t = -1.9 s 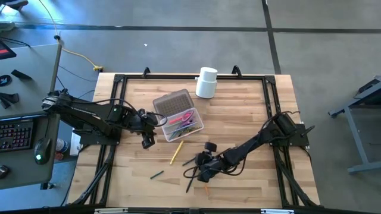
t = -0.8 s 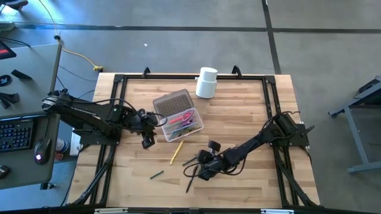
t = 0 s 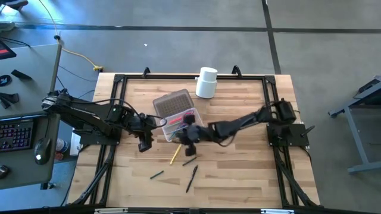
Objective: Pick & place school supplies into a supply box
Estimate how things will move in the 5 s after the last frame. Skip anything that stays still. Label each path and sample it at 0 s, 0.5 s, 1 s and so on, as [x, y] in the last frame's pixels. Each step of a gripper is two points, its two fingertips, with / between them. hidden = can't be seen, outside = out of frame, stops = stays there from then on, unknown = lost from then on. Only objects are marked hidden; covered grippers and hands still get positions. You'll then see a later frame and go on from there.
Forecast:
orange crayon: [179, 142] hidden hidden hidden [188, 125] [188, 125] [188, 125] [188, 125] [188, 125] hidden hidden
dark crayon: [190, 161] [190, 161] [190, 161] [190, 161] hidden hidden hidden [189, 161] [190, 158] [182, 141] [177, 132]
robot's left gripper: [152, 134]/[154, 140] [150, 127]/[151, 133] [148, 125]/[149, 131] [148, 125]/[149, 131] [148, 124]/[149, 130] [151, 124]/[152, 130] stops
robot's right gripper: [177, 136]/[177, 136] [167, 132]/[167, 131] [169, 131]/[169, 130] [167, 136]/[167, 132] [173, 163]/[172, 159] [184, 166]/[184, 163] [188, 164]/[187, 161] [188, 163]/[187, 160] [187, 162]/[187, 161] [179, 134]/[179, 133] [181, 128]/[181, 126]

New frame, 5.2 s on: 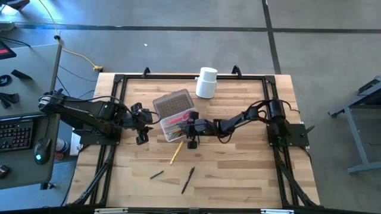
black pen: [188, 180] [187, 181] [187, 181] [186, 181] [184, 178] [182, 165] [182, 143] [181, 122] [179, 118] stops
robot's right gripper: [179, 132]/[179, 129] [179, 162]/[178, 158] [190, 177]/[188, 173] [191, 177]/[188, 172] [191, 176]/[189, 172] [183, 170]/[183, 169] [177, 136]/[177, 136] [184, 125]/[184, 123] [182, 127]/[182, 124] [178, 155]/[178, 151] [172, 160]/[171, 156]

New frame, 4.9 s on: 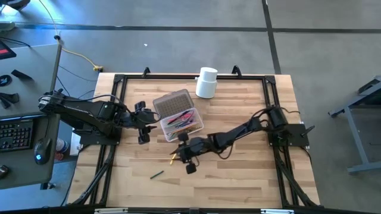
yellow pen: [177, 153] [177, 153] [177, 152] [177, 150] [178, 149] [177, 150] [179, 130] [180, 124] hidden [182, 128] [182, 128]
robot's left gripper: [156, 120]/[157, 127] [156, 118]/[157, 125] [159, 114]/[160, 121] [160, 113]/[161, 120] [159, 111]/[161, 117] [159, 111]/[161, 117] [159, 111]/[161, 118] [159, 112]/[161, 118] [160, 111]/[161, 118] [163, 120]/[164, 127] [149, 148]/[149, 154]
robot's right gripper: [172, 160]/[171, 156] [172, 157]/[171, 154] [178, 155]/[177, 151] [179, 150]/[177, 147] [181, 154]/[179, 151] [173, 153]/[173, 152] [178, 131]/[178, 130] [178, 129]/[178, 127] [167, 149]/[166, 145] [166, 150]/[165, 145] [171, 145]/[171, 142]

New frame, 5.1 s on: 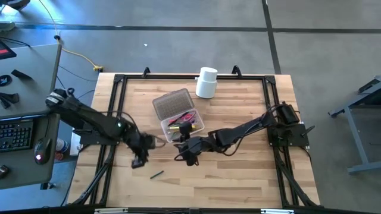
green crayon: [157, 175] [157, 175] hidden hidden hidden [162, 185] stops
robot's left gripper: [148, 155]/[148, 161] [148, 167]/[148, 173] [152, 170]/[152, 176] [153, 172]/[154, 178] [155, 174]/[156, 179] [154, 172]/[156, 177] [151, 167]/[153, 172] [142, 145]/[145, 150] [143, 135]/[145, 139] stops
robot's right gripper: [174, 145]/[173, 142] [176, 141]/[175, 138] [177, 134]/[176, 132] [186, 121]/[185, 119] [187, 121]/[187, 119] [184, 141]/[182, 139] [180, 177]/[178, 174] [174, 182]/[172, 180] [168, 187]/[165, 183] [160, 188]/[156, 184] [164, 186]/[161, 182]

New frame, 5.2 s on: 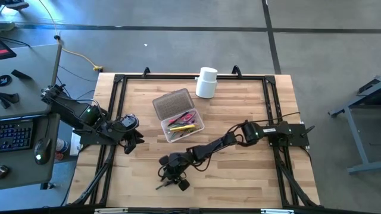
green crayon: [162, 185] [162, 185] [159, 171] hidden hidden hidden [179, 125] stops
robot's left gripper: [143, 136]/[144, 141] [143, 137]/[144, 142] [143, 137]/[144, 142] [142, 136]/[144, 142] [142, 136]/[144, 142] [144, 128]/[146, 133] [148, 120]/[152, 125] [149, 101]/[150, 101] [155, 91]/[155, 91] [158, 94]/[158, 94] [161, 95]/[161, 95]
robot's right gripper: [165, 187]/[162, 183] [166, 185]/[164, 182] [162, 178]/[162, 178] [173, 133]/[173, 133] [178, 124]/[178, 123] [176, 126]/[175, 121] [185, 151]/[185, 151] [178, 151]/[178, 151] [187, 151]/[187, 151] [191, 142]/[191, 142] [196, 140]/[196, 140]

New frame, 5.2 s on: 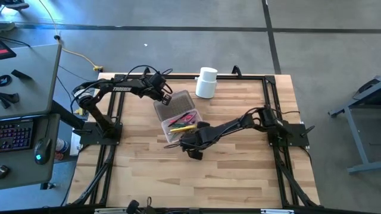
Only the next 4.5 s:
orange crayon: [188, 126] [189, 127] [190, 128] [192, 130] [194, 132] hidden hidden hidden hidden hidden
black pen: [179, 119] [179, 121] [180, 122] [183, 124] [186, 126] hidden hidden hidden hidden hidden
yellow pen: [183, 128] [184, 129] [184, 131] [187, 134] [190, 136] [190, 136] [189, 135] [189, 136] hidden hidden
green crayon: [180, 125] [181, 126] [181, 127] [184, 130] [187, 132] hidden hidden hidden hidden hidden
clear plastic supply box with hinged lid: [179, 117] [180, 117] [180, 118] [183, 121] [185, 123] [187, 125] [188, 127] [189, 129] stops
robot's left gripper: [162, 97]/[162, 97] [166, 96]/[166, 97] [157, 95]/[157, 95] [161, 102]/[161, 102] [166, 106]/[166, 106] [170, 108]/[170, 108] [173, 113]/[173, 114] [179, 126]/[179, 127] [175, 126]/[175, 127] [176, 138]/[176, 139]
robot's right gripper: [200, 138]/[200, 138] [199, 141]/[199, 141] [200, 144]/[200, 144] [202, 143]/[202, 143] [201, 144]/[201, 144] [202, 145]/[202, 145] [201, 144]/[201, 144] [200, 146]/[200, 146] [201, 156]/[201, 156] [201, 133]/[201, 133]

